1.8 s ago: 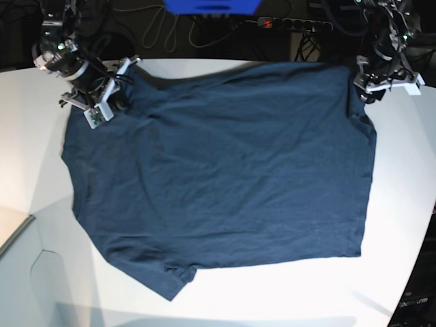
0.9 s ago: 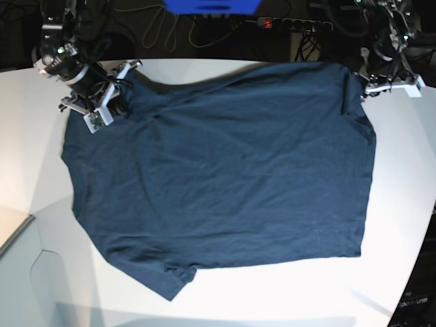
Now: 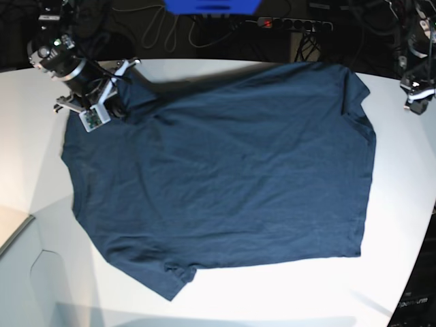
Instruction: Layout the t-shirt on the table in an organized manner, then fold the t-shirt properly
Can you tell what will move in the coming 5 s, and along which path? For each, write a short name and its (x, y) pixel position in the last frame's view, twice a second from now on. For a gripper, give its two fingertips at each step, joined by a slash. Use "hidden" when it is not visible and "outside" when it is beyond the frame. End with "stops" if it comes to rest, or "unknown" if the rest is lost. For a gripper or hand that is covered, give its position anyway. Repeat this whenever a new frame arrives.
robot's left gripper: (417, 110)/(417, 110) (401, 83)/(399, 88) (385, 84)/(382, 94) (369, 87)/(365, 96) (370, 92)/(369, 93) (386, 108)/(386, 109) (397, 112)/(397, 113) (398, 111)/(398, 112) (398, 111)/(398, 112) (398, 110)/(397, 111) (403, 109)/(403, 110)
robot's right gripper: (124, 112)/(122, 113) (127, 112)/(125, 113) (127, 92)/(126, 93) (127, 93)/(126, 94) (127, 94)/(125, 95) (134, 100)/(117, 108) (128, 96)/(108, 106) (96, 85)/(75, 95) (113, 67)/(94, 77) (112, 71)/(99, 78) (103, 82)/(102, 83)

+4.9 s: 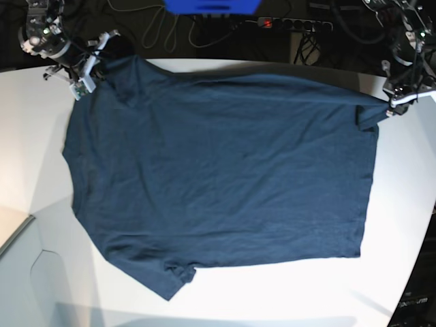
dark blue t-shirt: (215, 172) (218, 183) (221, 195) stops
robot's left gripper: (400, 110)/(400, 111) (412, 128)/(412, 129) (408, 147)/(408, 148) (404, 171)/(404, 172) (384, 177)/(383, 178) (386, 177)/(380, 191) (396, 145)/(389, 165) (386, 134)/(380, 154) (377, 141)/(377, 142) stops
robot's right gripper: (105, 73)/(103, 74) (104, 118)/(102, 119) (103, 155)/(102, 156) (105, 162)/(103, 162) (105, 170)/(103, 171) (110, 173)/(97, 178) (116, 171)/(97, 180) (139, 172)/(120, 184) (140, 179)/(122, 188) (153, 173)/(138, 183) (126, 201)/(125, 202)

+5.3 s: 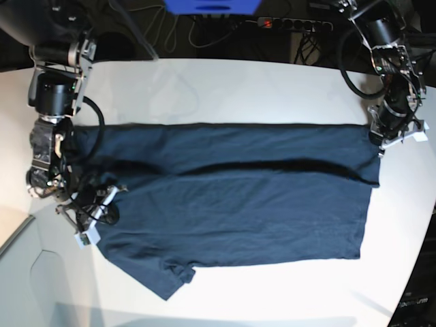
dark blue t-shirt: (221, 198) (221, 198) (221, 198) (220, 198) (218, 197) (216, 196) (214, 190) (210, 166) (209, 154) (213, 149) (220, 146)
robot's left gripper: (377, 140)/(377, 141) (377, 140)/(377, 141) (377, 140)/(377, 141) (377, 140)/(377, 142) (377, 142)/(376, 144) (370, 148)/(370, 149) (373, 132)/(373, 133) (379, 116)/(378, 117) (377, 102)/(377, 103) (380, 99)/(380, 100) (390, 98)/(389, 99)
robot's right gripper: (116, 216)/(115, 217) (124, 235)/(119, 236) (121, 225)/(103, 230) (88, 165)/(72, 168) (74, 155)/(58, 157) (87, 153)/(72, 156) (77, 139)/(74, 139) (77, 110)/(74, 111) (77, 97)/(70, 99) (70, 99)/(54, 103) (82, 122)/(62, 129)

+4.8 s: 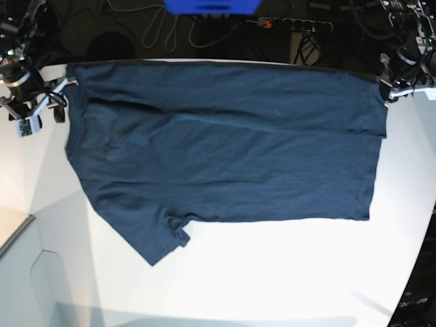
robot's left gripper: (390, 98)/(389, 99) (391, 97)/(389, 102) (390, 96)/(388, 101) (391, 100)/(389, 105) (391, 99)/(389, 104) (391, 99)/(388, 104) (391, 98)/(388, 103) (391, 99)/(389, 104) (391, 105)/(389, 109) (386, 101)/(384, 106) (383, 97)/(381, 102)
robot's right gripper: (62, 120)/(43, 125) (107, 121)/(88, 129) (128, 119)/(108, 128) (128, 107)/(109, 118) (122, 118)/(116, 121) (119, 127)/(118, 127) (116, 149)/(115, 150) (121, 150)/(114, 153) (83, 141)/(64, 146) (76, 109)/(59, 112) (78, 103)/(61, 105)

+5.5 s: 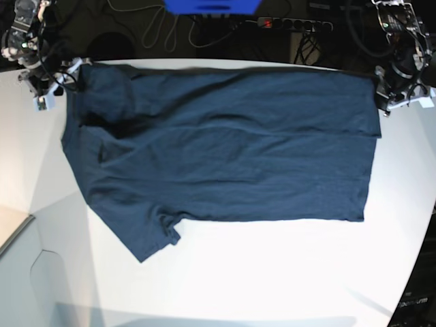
dark blue t-shirt: (215, 148) (215, 144) (215, 141) (215, 141) (215, 141) (215, 141) (215, 141) (215, 140) (215, 131) (214, 118) (214, 117)
robot's left gripper: (383, 105)/(383, 106) (395, 119)/(395, 121) (414, 157)/(404, 179) (397, 197)/(383, 217) (382, 201)/(364, 217) (370, 195)/(349, 206) (357, 200)/(357, 200) (356, 211)/(355, 211) (366, 184)/(365, 184) (374, 165)/(373, 165) (382, 142)/(368, 153)
robot's right gripper: (82, 84)/(64, 88) (76, 94)/(57, 98) (82, 173)/(59, 178) (91, 212)/(73, 211) (103, 197)/(84, 196) (99, 196)/(91, 195) (102, 196)/(100, 196) (107, 197)/(105, 197) (51, 177)/(50, 177) (91, 153)/(89, 153) (90, 147)/(77, 148)

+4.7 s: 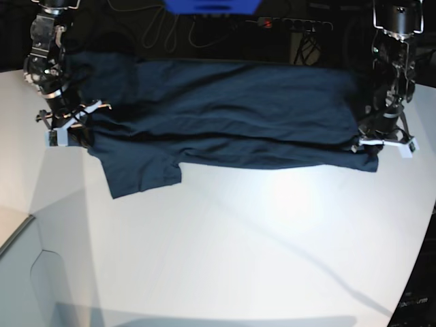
robot's left gripper: (373, 152)/(371, 155) (399, 153)/(386, 166) (391, 171)/(376, 182) (383, 179)/(371, 185) (371, 178)/(364, 181) (370, 183)/(369, 183) (381, 184)/(380, 184) (381, 183)/(380, 184) (381, 183)/(380, 184) (380, 183)/(380, 184) (382, 191)/(381, 191)
robot's right gripper: (92, 146)/(90, 146) (90, 159)/(77, 161) (92, 159)/(79, 161) (92, 163)/(78, 165) (92, 163)/(78, 165) (93, 186)/(80, 187) (120, 181)/(101, 184) (119, 184)/(100, 186) (119, 181)/(101, 183) (117, 181)/(117, 182) (113, 214)/(112, 214)

